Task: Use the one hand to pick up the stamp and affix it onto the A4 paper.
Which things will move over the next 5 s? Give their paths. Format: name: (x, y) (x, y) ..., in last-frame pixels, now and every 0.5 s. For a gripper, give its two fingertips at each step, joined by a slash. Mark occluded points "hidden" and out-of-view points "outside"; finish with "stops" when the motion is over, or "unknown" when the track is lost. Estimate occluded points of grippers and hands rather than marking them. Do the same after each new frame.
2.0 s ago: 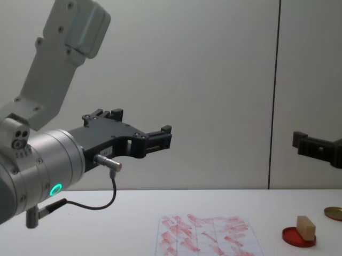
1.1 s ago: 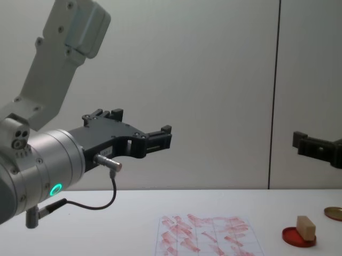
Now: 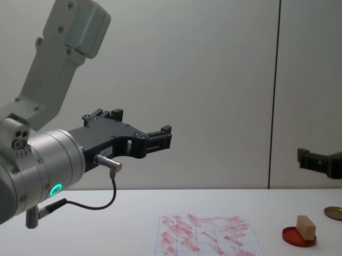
tan rectangular stamp: (306, 228) (306, 228) (306, 228) (306, 228) (306, 228) (306, 228) (307, 230) (308, 231) (307, 221) (305, 203) (285, 191)
robot's right gripper: (296, 156)/outside (301, 168)/outside (297, 181)/(340, 180) (291, 195)/(331, 195) (286, 208)/(325, 208) (291, 219)/(317, 219) (300, 224)/(309, 224) (302, 228)/(311, 228) (304, 234)/(313, 234) (299, 207)/(308, 207) (285, 162)/(294, 162)

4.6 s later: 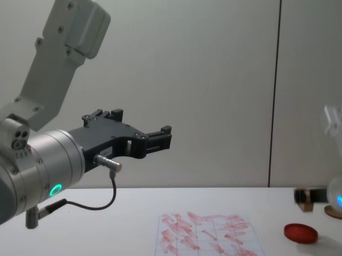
tan rectangular stamp: (305, 199) (280, 189) (255, 178) (241, 210) (227, 242) (222, 251) (219, 255) (220, 255) (222, 255) (225, 255) (229, 215)
paper with red marks: (209, 243) (209, 243) (209, 243) (209, 243) (209, 243) (209, 243) (208, 244) (211, 246) (213, 246) (216, 241) (215, 239)
robot's right gripper: (298, 198)/(307, 198) (279, 159)/(288, 159) (247, 174)/(256, 173) (228, 209)/(237, 207) (217, 241)/(226, 239) outside outside outside outside outside (215, 225)/(224, 223)

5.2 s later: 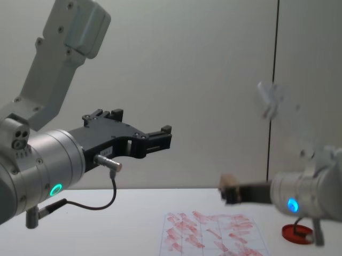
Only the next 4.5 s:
tan rectangular stamp: (230, 189) (275, 163) (314, 179) (310, 199) (307, 216) (307, 221) (308, 226) stops
robot's right gripper: (219, 195)/(228, 193) (263, 164)/(273, 163) (303, 180)/(313, 180) (306, 203)/(315, 202) (298, 220)/(310, 218) (286, 216)/(315, 211) (287, 182)/(324, 179) (313, 150)/outside (334, 124)/outside (341, 115)/outside

